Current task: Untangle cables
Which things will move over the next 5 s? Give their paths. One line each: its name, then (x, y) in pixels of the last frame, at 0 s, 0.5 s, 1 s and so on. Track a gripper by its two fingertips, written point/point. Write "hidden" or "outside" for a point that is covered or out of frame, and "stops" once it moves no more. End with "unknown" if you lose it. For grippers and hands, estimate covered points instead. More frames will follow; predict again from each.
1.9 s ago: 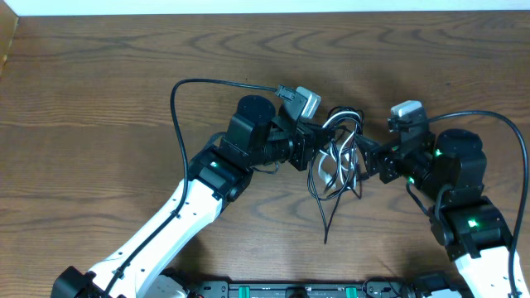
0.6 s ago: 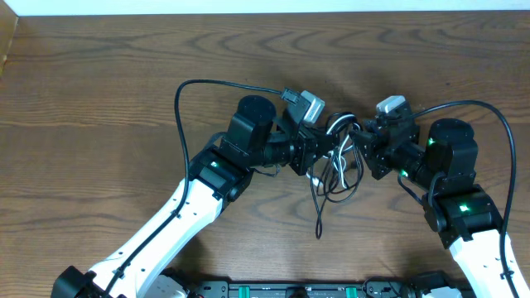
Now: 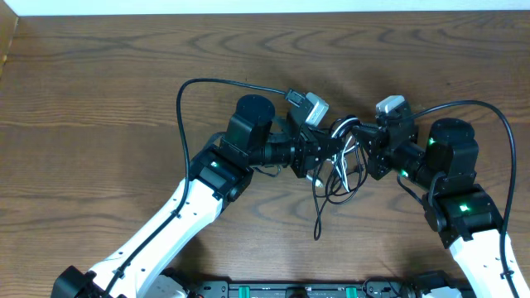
black cable: (338, 168) (331, 170) (332, 170) (332, 170) (333, 171) (334, 166) (331, 168) (332, 167) (334, 168) (331, 173) (325, 179)
white cable: (339, 153) (330, 150) (333, 155) (337, 160) (338, 162) (335, 155) (334, 152) (335, 151) (338, 152) (336, 167) (328, 182)
robot's left gripper: (343, 143)/(344, 144) (308, 128)/(309, 129) (296, 122)/(298, 122) (330, 140)/(331, 141) (342, 147)/(342, 148) (315, 131)/(318, 133) (309, 130)/(316, 134) (284, 111)/(321, 127) (323, 129)/(345, 164) (320, 124)/(337, 165) (321, 136)/(329, 158)
robot's right gripper: (354, 128)/(354, 128) (355, 133)/(355, 133) (363, 140)/(372, 134) (347, 140)/(369, 126) (354, 134)/(354, 134) (352, 136)/(352, 136) (353, 140)/(353, 140) (355, 143)/(355, 143) (358, 139)/(358, 139) (348, 155)/(348, 155) (341, 160)/(341, 160)

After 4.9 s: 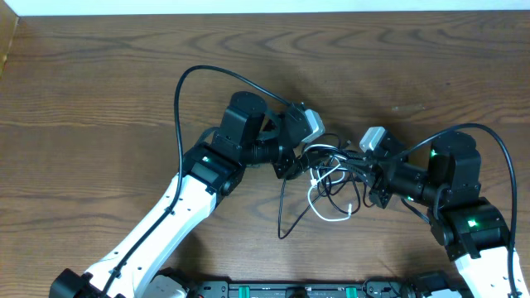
black cable: (325, 178) (325, 182) (321, 180) (343, 166) (330, 175) (328, 175) (326, 181) (326, 182) (323, 171) (319, 154) (318, 152)
white cable: (327, 181) (330, 185) (334, 174) (354, 151) (347, 166) (329, 173) (325, 183) (321, 184) (322, 166) (324, 140) (326, 135)
robot's left gripper: (317, 129)/(327, 156) (330, 155)/(331, 157) (329, 151)/(330, 153) (318, 146)/(318, 147) (314, 116)/(332, 155) (323, 134)/(326, 140) (325, 132)/(334, 160) (331, 148)/(331, 150) (318, 124)/(319, 126) (302, 104)/(303, 105) (310, 111)/(311, 112)
robot's right gripper: (342, 159)/(342, 159) (342, 158)/(342, 158) (349, 146)/(349, 146) (379, 128)/(379, 128) (360, 145)/(360, 145) (350, 155)/(350, 155) (344, 160)/(344, 160) (343, 158)/(343, 158) (349, 158)/(349, 158) (358, 146)/(361, 143) (369, 129)/(397, 120)

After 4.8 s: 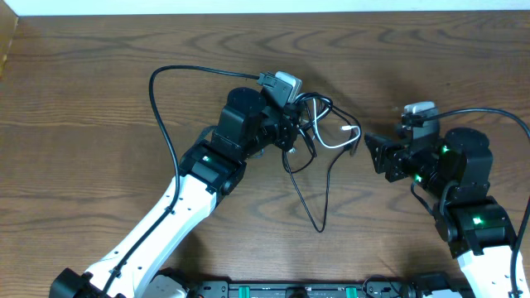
black cable: (316, 144) (320, 163) (321, 181) (318, 178) (315, 175) (313, 172) (317, 166) (320, 167) (321, 168) (322, 161) (340, 155)
white cable: (325, 124) (328, 151) (326, 172) (319, 165) (313, 160) (314, 157) (323, 149) (331, 149) (333, 148) (325, 136) (351, 123)
robot's left gripper: (301, 104)/(303, 105) (329, 135)/(330, 136) (331, 138)/(331, 140) (319, 122)/(319, 123) (320, 124)/(321, 125) (313, 121)/(314, 122) (319, 119)/(320, 120) (331, 126)/(332, 128) (320, 117)/(321, 118) (295, 106)/(296, 107) (237, 91)/(239, 91)
robot's right gripper: (366, 136)/(392, 128) (358, 135)/(378, 120) (339, 153)/(354, 133) (335, 159)/(351, 134) (332, 162)/(354, 129) (336, 155)/(362, 124) (336, 160)/(361, 130) (340, 155)/(356, 135) (350, 143)/(350, 143) (379, 133)/(379, 133) (488, 143)/(488, 143)

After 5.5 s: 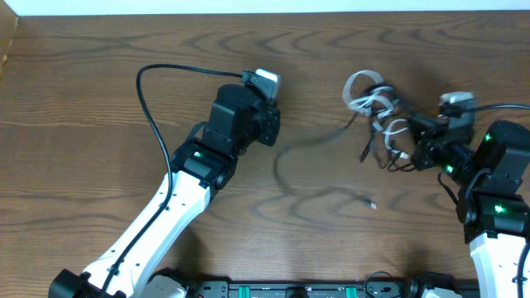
black cable: (358, 149) (345, 168) (335, 184) (337, 184) (339, 183) (339, 178) (339, 172) (340, 163) (336, 160) (323, 159) (328, 171)
white cable: (378, 109) (348, 137) (325, 159) (327, 159) (329, 159) (329, 153) (328, 148) (328, 145) (325, 142) (312, 137) (318, 150)
robot's left gripper: (276, 101)/(277, 102) (297, 111)/(298, 112) (310, 123)/(311, 124) (314, 128)/(316, 130) (309, 122)/(326, 150) (307, 123)/(325, 152) (306, 121)/(324, 151) (314, 135)/(315, 136) (314, 129)/(315, 130) (302, 115)/(304, 116) (320, 142)/(321, 144)
robot's right gripper: (405, 119)/(405, 119) (371, 141)/(371, 141) (369, 144)/(369, 144) (369, 143)/(369, 143) (374, 131)/(374, 131) (374, 131)/(374, 131) (377, 126)/(377, 126) (381, 115)/(381, 115) (376, 118)/(401, 94) (372, 126)/(401, 102) (363, 156)/(387, 114)

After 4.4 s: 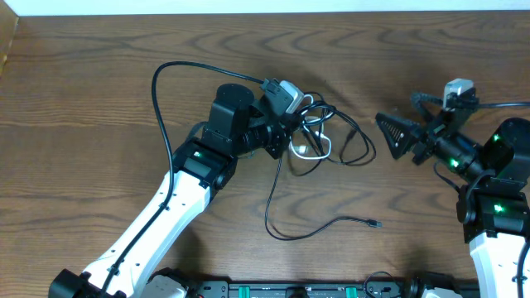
black cable: (322, 156) (327, 169) (332, 181) (335, 190) (331, 187) (338, 170) (342, 180) (344, 191) (341, 181) stops
white cable: (311, 134) (317, 148) (323, 161) (327, 172) (326, 170) (328, 146) (330, 154) (330, 168) (328, 170) (325, 178) (328, 177)
robot's left gripper: (302, 115)/(303, 116) (318, 138)/(319, 139) (331, 156)/(331, 157) (332, 156)/(332, 157) (333, 153)/(333, 155) (318, 133)/(319, 136) (307, 123)/(308, 125) (329, 129)/(338, 171) (322, 131)/(330, 171) (322, 140)/(327, 162) (325, 146)/(328, 164)
robot's right gripper: (378, 116)/(408, 98) (363, 155)/(388, 114) (352, 162)/(370, 121) (351, 152)/(355, 141) (350, 147)/(350, 147) (351, 145)/(351, 145) (351, 147)/(351, 147) (352, 145)/(352, 145) (349, 151)/(349, 151) (348, 157)/(348, 157) (348, 158)/(348, 158)

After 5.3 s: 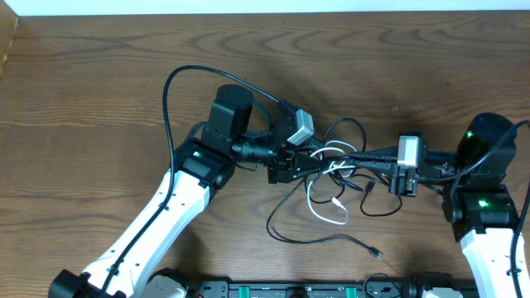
black cable: (340, 180) (341, 176) (341, 172) (343, 169) (348, 166) (353, 163) (355, 162) (357, 162) (353, 160) (345, 161) (305, 126)
white cable: (330, 178) (328, 171) (326, 163) (327, 157) (330, 153) (333, 148) (337, 145) (340, 142) (349, 140) (338, 156) (292, 118)
robot's left gripper: (325, 147)/(328, 166) (333, 154)/(335, 168) (340, 164)/(340, 166) (299, 128)/(300, 129) (309, 141)/(310, 143) (319, 140)/(320, 170) (314, 111)/(332, 137) (322, 114)/(337, 141) (325, 103)/(343, 131) (322, 98)/(340, 116) (253, 88)/(273, 91)
robot's right gripper: (349, 159)/(349, 159) (349, 159)/(349, 159) (349, 157)/(349, 157) (365, 138)/(365, 138) (366, 138)/(366, 138) (367, 133)/(367, 133) (368, 129)/(368, 129) (368, 131)/(368, 131) (362, 135)/(362, 135) (352, 142)/(352, 142) (352, 143)/(352, 143)

